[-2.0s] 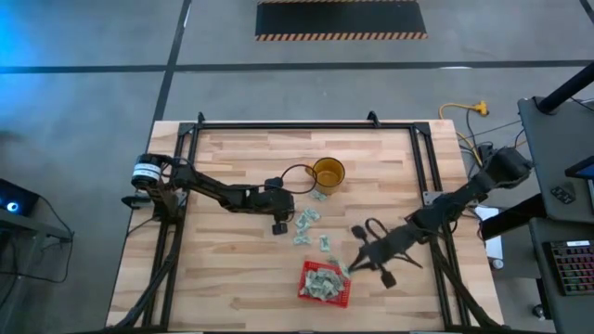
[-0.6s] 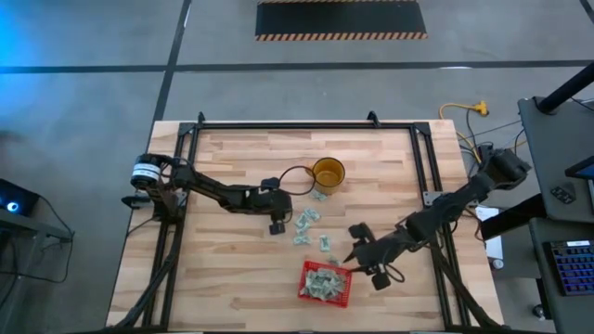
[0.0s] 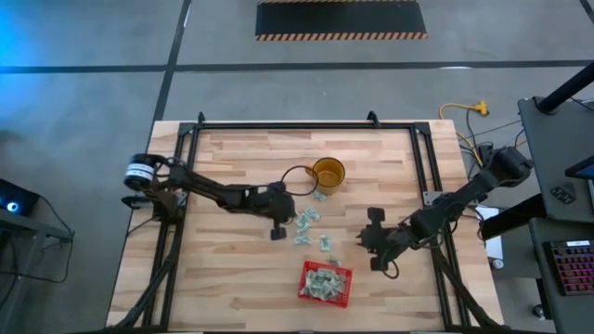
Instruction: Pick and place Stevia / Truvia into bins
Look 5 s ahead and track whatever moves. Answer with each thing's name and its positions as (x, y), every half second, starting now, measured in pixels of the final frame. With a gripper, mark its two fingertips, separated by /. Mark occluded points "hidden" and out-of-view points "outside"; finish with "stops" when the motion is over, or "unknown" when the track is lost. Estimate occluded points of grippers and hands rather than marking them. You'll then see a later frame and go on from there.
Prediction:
robot's left gripper: (295, 214)/(295, 214) (308, 254)/(308, 254) (306, 275)/(306, 275) (316, 281)/(314, 283) (318, 272)/(310, 283) (307, 257)/(301, 270) (301, 251)/(297, 264) stops
robot's right gripper: (357, 243)/(357, 238) (357, 238)/(357, 233) (355, 237)/(355, 233) (351, 241)/(351, 236) (348, 255)/(346, 248) (340, 261)/(337, 250) (336, 260)/(333, 249) (336, 250)/(334, 241) (328, 247)/(326, 237) (324, 251)/(321, 241) (324, 249)/(322, 240)

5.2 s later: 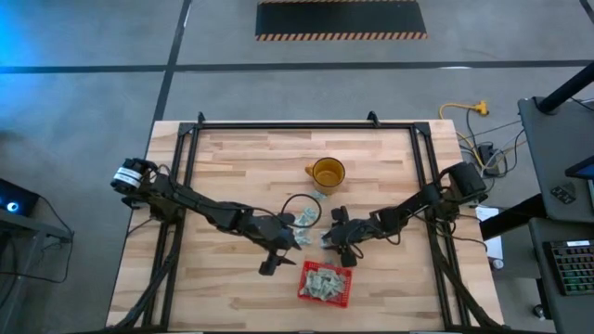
green sweetener packet: (325, 240) (327, 240) (333, 258) (332, 252) (336, 242) (334, 283) (329, 294) stops
robot's left gripper: (300, 249)/(296, 263) (297, 249)/(293, 262) (298, 249)/(293, 262) (297, 249)/(293, 262) (297, 249)/(293, 262) (299, 246)/(296, 259) (297, 240)/(294, 253) (300, 238)/(298, 251) (299, 239)/(298, 251) (296, 241)/(296, 245) (292, 242)/(292, 242)
robot's right gripper: (324, 246)/(323, 239) (326, 247)/(325, 245) (333, 266)/(332, 265) (331, 255)/(331, 254) (333, 245)/(333, 245) (337, 283)/(337, 282) (338, 298)/(332, 290) (341, 272)/(337, 261) (340, 263)/(338, 255) (340, 260)/(339, 253) (336, 266)/(334, 260)

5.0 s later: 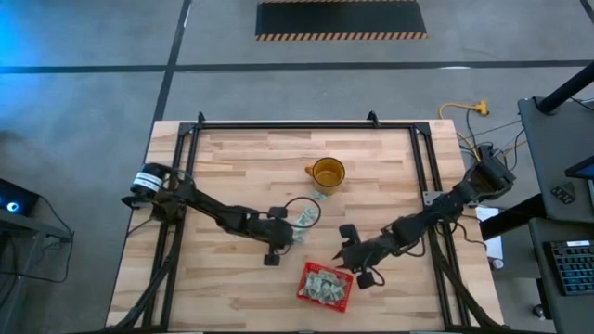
red plastic basket: (325, 287) (324, 289) (324, 289) (324, 289) (324, 289) (324, 289) (324, 289) (324, 289) (321, 291) (310, 295) (308, 295)
green sweetener packet: (334, 286) (333, 289) (333, 289) (333, 289) (333, 289) (333, 289) (333, 289) (333, 289) (330, 291) (319, 292) (317, 291)
green sweetener packet: (329, 291) (327, 294) (327, 294) (327, 294) (327, 294) (327, 294) (327, 294) (327, 294) (324, 296) (314, 299) (313, 298)
green sweetener packet: (297, 239) (295, 240) (300, 255) (308, 284) (310, 292) (312, 291) (313, 289) (313, 289) (310, 291) (300, 297) (298, 299)
robot's left gripper: (292, 242)/(292, 242) (291, 245)/(291, 245) (294, 252)/(294, 252) (303, 281)/(303, 281) (308, 289)/(308, 289) (312, 282)/(307, 289) (302, 261)/(297, 272) (295, 256)/(291, 267) stops
robot's right gripper: (336, 266)/(334, 260) (334, 268)/(332, 262) (338, 256)/(337, 252) (339, 254)/(338, 250) (338, 255)/(337, 251) (340, 261)/(339, 256) (335, 264)/(333, 259) (328, 267)/(326, 260) (326, 271)/(321, 258) (313, 263)/(310, 250) (314, 251)/(313, 242)

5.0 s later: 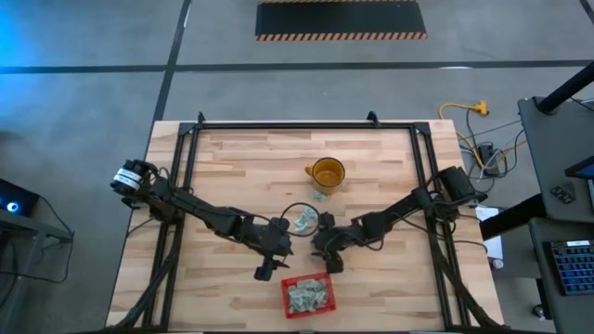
green sweetener packet: hidden (317, 241) (318, 244) (318, 244) (318, 243) (323, 238) (321, 260) (322, 286) stops
robot's left gripper: (292, 254)/(289, 265) (292, 254)/(289, 265) (292, 253)/(289, 264) (292, 253)/(289, 264) (293, 253)/(289, 264) (292, 253)/(289, 263) (292, 249)/(290, 260) (293, 245)/(290, 257) (294, 234)/(293, 246) (296, 228)/(297, 239) (300, 228)/(301, 238)
robot's right gripper: (314, 251)/(313, 242) (316, 243)/(316, 242) (322, 244)/(322, 244) (324, 250)/(322, 242) (322, 249)/(321, 242) (321, 233)/(321, 233) (329, 263)/(329, 263) (330, 285)/(329, 285) (331, 287)/(326, 280) (340, 258)/(338, 251) (346, 254)/(345, 249)

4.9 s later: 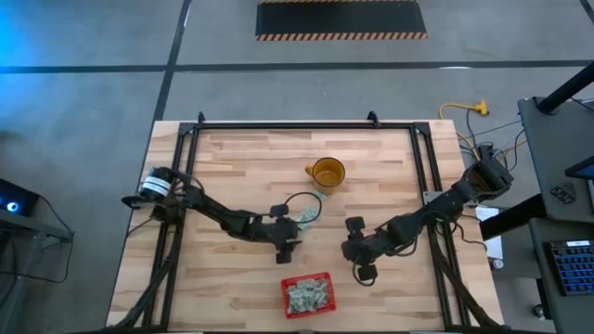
green sweetener packet: (303, 228) (303, 228) (301, 228) (300, 227) (300, 226) (301, 228) (302, 240) (303, 252) (304, 264) (304, 274) (304, 285)
robot's left gripper: (300, 229)/(301, 240) (301, 225)/(303, 235) (299, 225)/(300, 233) (298, 229)/(298, 231) (299, 227)/(299, 232) (298, 221)/(301, 233) (301, 226)/(302, 232) (302, 232)/(302, 232) (299, 273)/(299, 273) (295, 283)/(295, 284) (305, 258)/(301, 268)
robot's right gripper: (345, 255)/(344, 249) (345, 254)/(345, 250) (344, 255)/(343, 250) (343, 255)/(342, 251) (343, 255)/(342, 251) (342, 255)/(342, 251) (342, 255)/(341, 252) (342, 255)/(341, 252) (342, 253)/(341, 250) (342, 253)/(341, 250) (333, 240)/(333, 236)

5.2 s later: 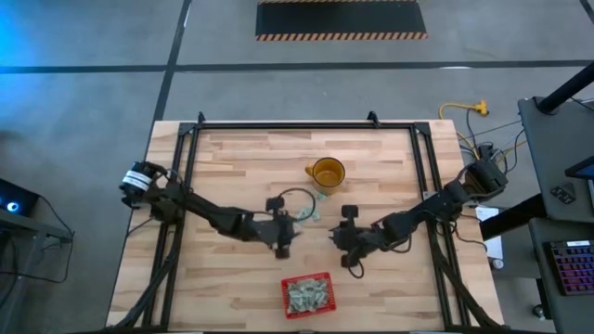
green sweetener packet: (303, 216) (303, 215) (303, 216) (304, 229) (302, 265) (300, 286) stops
green sweetener packet: (313, 214) (313, 214) (313, 214) (313, 214) (313, 214) (313, 214) (313, 214) (313, 214) (313, 214) (315, 213) (316, 231)
robot's left gripper: (301, 222)/(302, 232) (300, 207)/(302, 215) (300, 212)/(302, 219) (301, 218)/(301, 218) (297, 273)/(297, 273) (300, 280)/(299, 282) (303, 273)/(297, 281) (284, 232)/(284, 241) stops
robot's right gripper: (329, 236)/(330, 231) (331, 237)/(331, 233) (332, 237)/(332, 233) (333, 236)/(333, 233) (332, 236)/(332, 233) (329, 236)/(329, 233) (321, 235)/(321, 228) (314, 222)/(316, 214) (311, 217)/(315, 208) (316, 218)/(318, 213) (317, 233)/(317, 232)

